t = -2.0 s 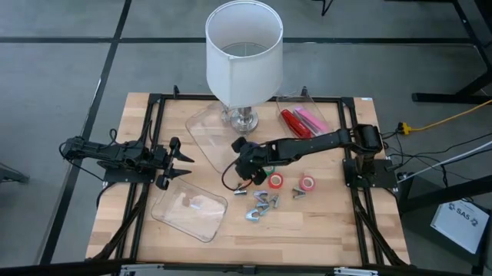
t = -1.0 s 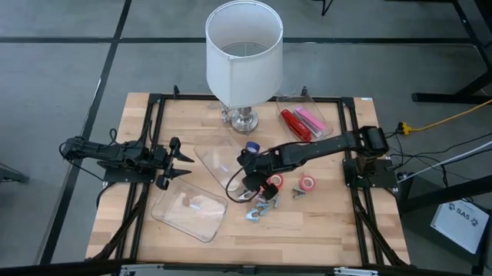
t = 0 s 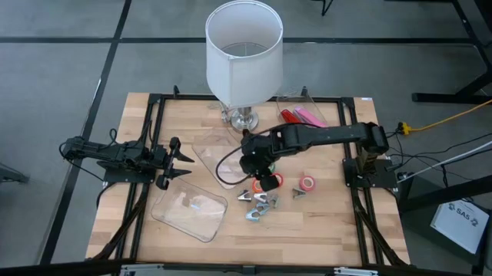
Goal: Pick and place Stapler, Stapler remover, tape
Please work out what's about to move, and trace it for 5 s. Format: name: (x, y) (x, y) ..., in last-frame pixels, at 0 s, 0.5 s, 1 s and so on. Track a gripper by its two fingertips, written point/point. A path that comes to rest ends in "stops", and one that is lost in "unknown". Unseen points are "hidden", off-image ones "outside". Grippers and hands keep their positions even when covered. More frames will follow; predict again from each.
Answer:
blue tape roll: hidden hidden hidden (252, 147) (252, 147) (252, 147) (252, 147) (252, 147) (254, 143) (258, 136) (262, 129)
robot's right gripper: (250, 178)/(246, 170) (270, 173)/(269, 167) (272, 156)/(273, 152) (270, 149)/(271, 145) (267, 137)/(269, 133) (262, 144)/(263, 140) (255, 148)/(260, 136) (252, 152)/(257, 140) (255, 148)/(257, 144) (264, 139)/(266, 135) (267, 131)/(269, 127)

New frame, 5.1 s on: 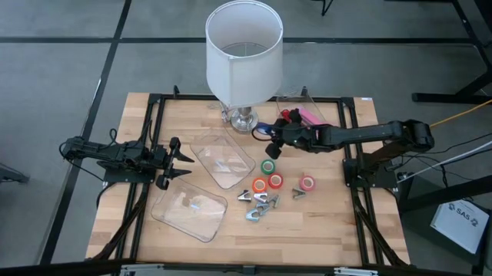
blue tape roll: (263, 128) (253, 131) (238, 141) (222, 149) (219, 145) (218, 146) (219, 148) (221, 147) stops
robot's right gripper: (266, 131)/(269, 127) (256, 134)/(258, 129) (243, 143)/(245, 137) (222, 155)/(223, 149) (223, 147)/(225, 142) (221, 149)/(222, 144) (221, 150)/(223, 141) (218, 152)/(220, 142) (231, 160)/(232, 150) (260, 174)/(261, 166) (269, 188)/(270, 180)

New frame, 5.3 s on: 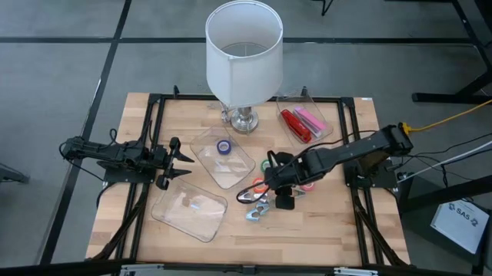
red tape roll: hidden hidden hidden hidden hidden hidden (254, 175) (234, 168) (229, 162) (229, 160) (228, 164)
robot's right gripper: (274, 189)/(274, 181) (277, 192)/(277, 181) (279, 194)/(277, 182) (277, 187)/(277, 181) (276, 186)/(275, 184) (272, 181)/(272, 179) (256, 183)/(255, 180) (230, 175)/(229, 172) (229, 167)/(229, 165) (228, 166)/(228, 161) (229, 164)/(230, 158)

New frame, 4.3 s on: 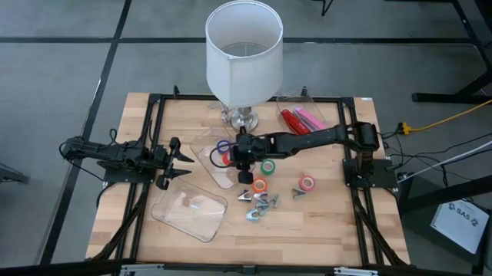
red tape roll: (229, 159) (228, 163) (228, 167) stops
robot's right gripper: (229, 165)/(229, 162) (228, 166)/(228, 161) (229, 165)/(230, 156) (229, 170)/(229, 162) (250, 192)/(248, 184) (267, 193)/(266, 185) (275, 186)/(275, 178) (268, 179)/(268, 171) (269, 177)/(269, 168) stops

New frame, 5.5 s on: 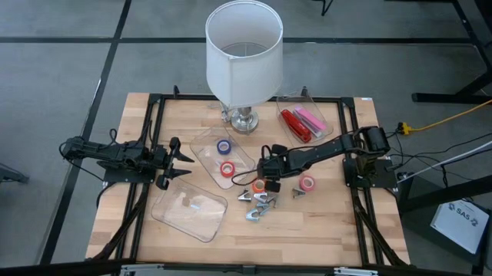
green tape roll: hidden hidden (259, 155) (251, 151) (237, 155) (233, 155) (231, 155) (227, 159) (221, 171) stops
robot's right gripper: (268, 171)/(269, 166) (279, 169)/(279, 166) (259, 163)/(260, 161) (247, 158)/(248, 156) (236, 162)/(236, 160) (224, 169)/(225, 166) (229, 164)/(229, 162) (228, 163)/(229, 158) (227, 164)/(228, 156) (226, 175)/(226, 167) (243, 189)/(241, 180)

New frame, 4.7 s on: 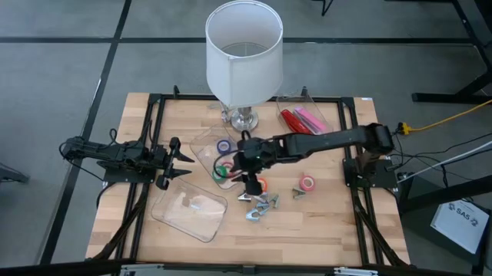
pink tape roll: (307, 183) (307, 183) (307, 183) hidden hidden hidden hidden hidden (262, 163) (249, 155) (230, 151)
robot's right gripper: (232, 181)/(231, 172) (254, 194)/(251, 185) (273, 193)/(273, 184) (304, 189)/(306, 181) (309, 192)/(310, 184) (307, 194)/(308, 186) (309, 191)/(309, 189) (302, 188)/(302, 186) (269, 172)/(269, 170) (248, 163)/(248, 161) (228, 157)/(228, 155)

